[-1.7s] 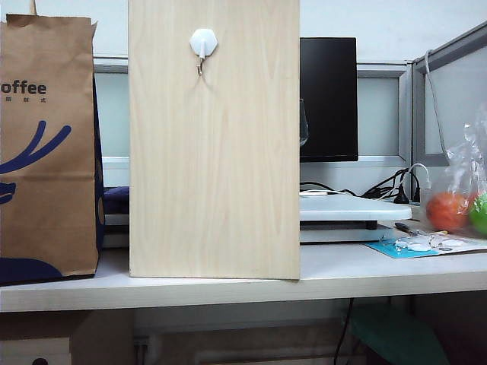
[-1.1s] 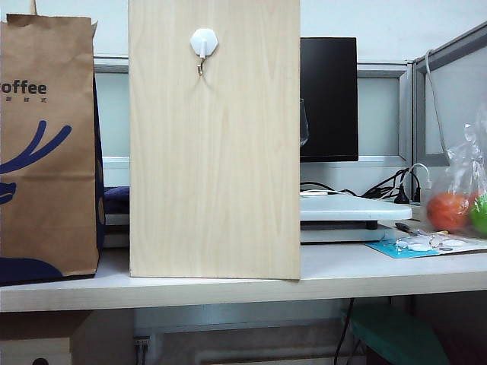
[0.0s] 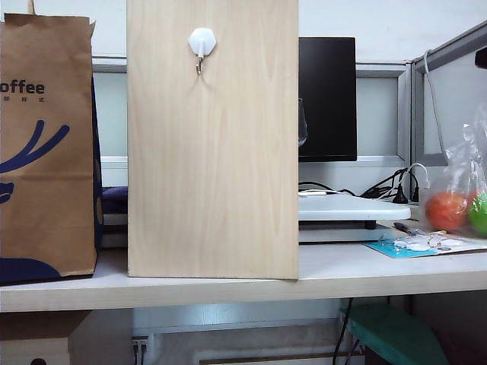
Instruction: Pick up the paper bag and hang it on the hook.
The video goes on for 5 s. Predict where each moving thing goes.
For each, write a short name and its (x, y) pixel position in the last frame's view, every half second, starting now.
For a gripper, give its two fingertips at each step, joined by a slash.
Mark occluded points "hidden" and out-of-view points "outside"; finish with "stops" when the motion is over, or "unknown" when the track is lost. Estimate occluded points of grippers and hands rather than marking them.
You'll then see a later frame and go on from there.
brown luckin coffee paper bag: (47, 148) (47, 148) (46, 148) (37, 134) (36, 141) (62, 163) (109, 182) (138, 195) (151, 213) (157, 236) (147, 248)
robot's left gripper: outside outside outside outside outside outside outside outside outside (203, 34)/(204, 33) (190, 72)/(191, 71)

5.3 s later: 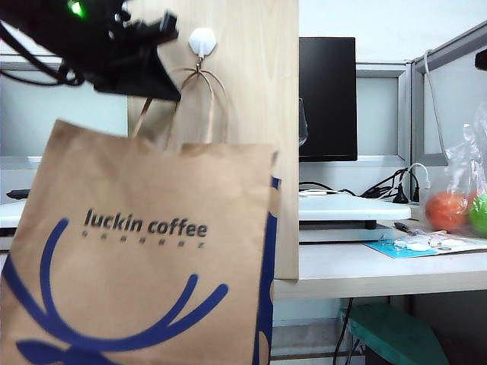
brown luckin coffee paper bag: (142, 260) (192, 260) (177, 260) (171, 260) stops
robot's left gripper: (190, 98)/(191, 98) (181, 117)/(204, 113) (167, 89)/(206, 80) (172, 84)/(208, 65) outside outside outside outside outside outside outside

